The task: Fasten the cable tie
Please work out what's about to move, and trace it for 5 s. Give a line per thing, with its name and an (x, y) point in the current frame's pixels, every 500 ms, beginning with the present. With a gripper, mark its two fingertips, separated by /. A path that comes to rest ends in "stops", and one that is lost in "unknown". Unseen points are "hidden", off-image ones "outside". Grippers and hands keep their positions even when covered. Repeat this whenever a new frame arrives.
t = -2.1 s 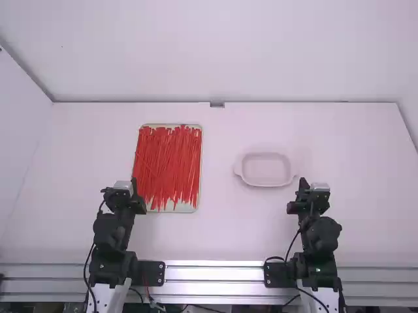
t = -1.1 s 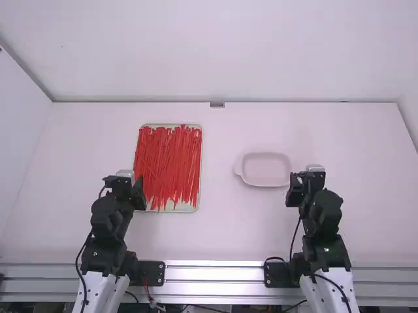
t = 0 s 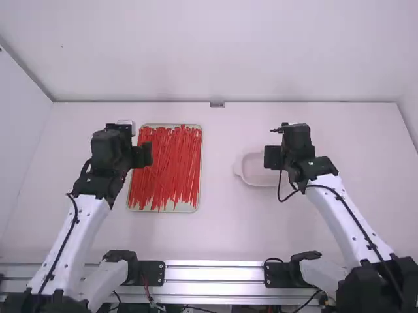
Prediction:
robot's left gripper: (124, 145)/(151, 144) (128, 136)/(156, 136) (128, 135)/(156, 134) (128, 129)/(156, 128) (133, 122)/(160, 121) (141, 122)/(166, 121) (145, 126)/(168, 126) (149, 129)/(170, 128) (153, 133)/(171, 132) (157, 133)/(169, 132) (159, 135)/(168, 134)
robot's right gripper: (267, 152)/(294, 151) (264, 151)/(292, 150) (259, 151)/(288, 150) (250, 153)/(277, 148) stops

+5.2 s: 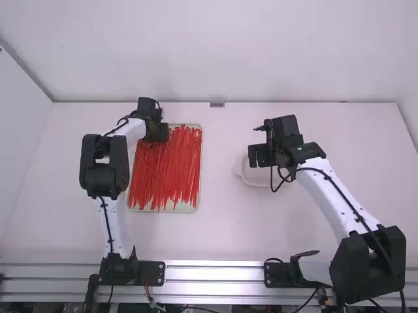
red cable tie: (153, 164) (153, 164) (153, 164) (153, 164) (153, 164) (155, 163) (155, 154) (155, 140) (154, 127) (151, 143) (156, 145)
robot's left gripper: (159, 136)/(168, 135) (158, 137)/(166, 136) (159, 138)/(164, 137) (158, 139)/(162, 139) (159, 140)/(161, 140) (160, 135)/(161, 135) (160, 121)/(161, 121) (149, 86)/(150, 86) (147, 72)/(148, 72) (139, 96)/(140, 96) (149, 108)/(150, 108)
robot's right gripper: (249, 155)/(276, 150) (249, 153)/(276, 149) (249, 153)/(275, 149) (249, 154)/(276, 150) (249, 154)/(276, 150) (249, 154)/(275, 150) (249, 154)/(276, 150) (249, 154)/(276, 150) (246, 154)/(273, 149) (242, 152)/(268, 145) (223, 148)/(245, 136)

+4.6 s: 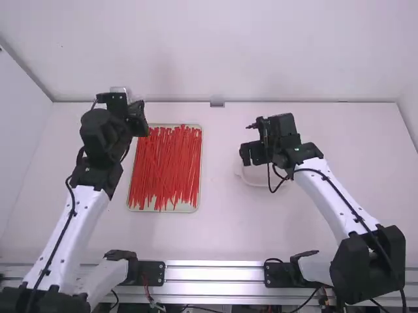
red cable tie: (150, 146) (157, 145) (176, 147) (197, 150) (205, 145) (210, 143) (213, 137) (216, 130) (218, 125) (216, 126) (214, 127)
robot's left gripper: (142, 102)/(143, 102) (150, 106)/(151, 106) (168, 111)/(168, 111) (189, 111)/(190, 112) (193, 109)/(193, 109) (185, 106)/(201, 110) (173, 90)/(195, 101) (196, 84)/(207, 108) (211, 97)/(212, 112) (216, 103)/(216, 105) (217, 103)/(217, 103)
robot's right gripper: (240, 152)/(265, 145) (220, 146)/(241, 134) (206, 145)/(222, 127) (192, 149)/(206, 130) (198, 140)/(201, 137) (202, 137)/(202, 137) (216, 122)/(216, 122) (218, 118)/(218, 118) (210, 121)/(210, 121) stops

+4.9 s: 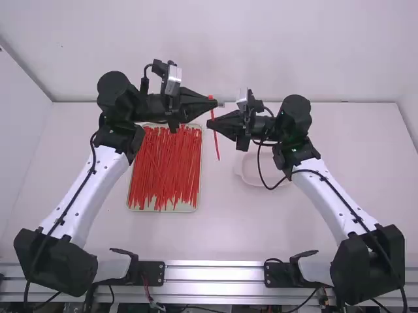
red cable tie: (214, 128) (213, 123) (211, 118) (210, 113) (210, 108) (217, 102) (251, 92) (284, 81) (306, 71) (280, 62) (255, 61)
robot's left gripper: (217, 103)/(217, 103) (217, 98)/(217, 98) (212, 85)/(212, 85) (208, 82)/(208, 82) (206, 81)/(206, 81) (201, 70)/(211, 93) (194, 72)/(210, 92) (184, 69)/(205, 87) (183, 71)/(205, 88) (183, 69)/(205, 86) (176, 62)/(199, 73)
robot's right gripper: (208, 123)/(208, 123) (207, 140)/(209, 125) (207, 147)/(208, 136) (207, 146)/(208, 141) (208, 144)/(208, 144) (212, 133)/(212, 133) (237, 106)/(237, 106) (271, 98)/(271, 98) (295, 108)/(295, 108) (279, 108)/(279, 108) (257, 98)/(257, 98)

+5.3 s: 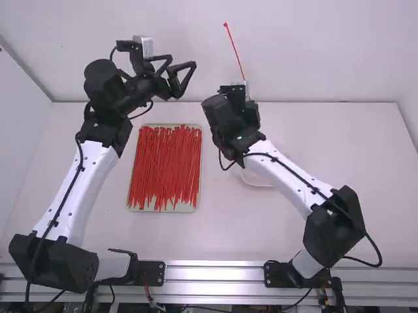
red cable tie: (240, 65) (215, 74) (210, 76) (204, 78) (199, 81) (196, 87) (194, 93) (194, 101) (198, 109) (200, 112) (202, 113)
robot's left gripper: (172, 56)/(194, 64) (172, 49)/(190, 51) (179, 47)/(185, 47) (180, 46)/(180, 46) (179, 46)/(180, 46) (180, 46)/(180, 46) (175, 50)/(175, 50) (189, 69)/(189, 69) (198, 83)/(198, 83) (201, 85)/(201, 85) (202, 85)/(202, 85)
robot's right gripper: (252, 101)/(252, 101) (235, 107)/(235, 107) (228, 109)/(228, 109) (225, 111)/(225, 111) (222, 111)/(222, 111) (215, 112)/(224, 110) (186, 133)/(213, 120) (217, 115)/(247, 95) (220, 120)/(233, 90) (210, 125)/(210, 101) (200, 122)/(199, 116)

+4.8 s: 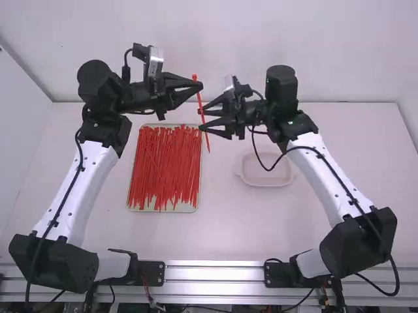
red cable tie: (202, 113) (201, 111) (201, 109) (199, 108) (197, 107) (197, 115) (198, 126) (199, 134) (200, 128) stops
robot's left gripper: (202, 86)/(202, 86) (202, 84)/(202, 84) (202, 82)/(202, 82) (201, 80)/(201, 80) (197, 74)/(197, 74) (197, 73)/(197, 73) (193, 91)/(193, 91) (198, 96)/(198, 96) (196, 88)/(196, 88) stops
robot's right gripper: (200, 127)/(199, 112) (199, 118)/(199, 118) (198, 115)/(198, 115) (196, 116)/(196, 116) (209, 125)/(211, 95) (220, 137)/(223, 108) (212, 147)/(208, 111) (213, 146)/(206, 114) (205, 150)/(199, 129) (205, 157)/(202, 137) (202, 153)/(201, 147)

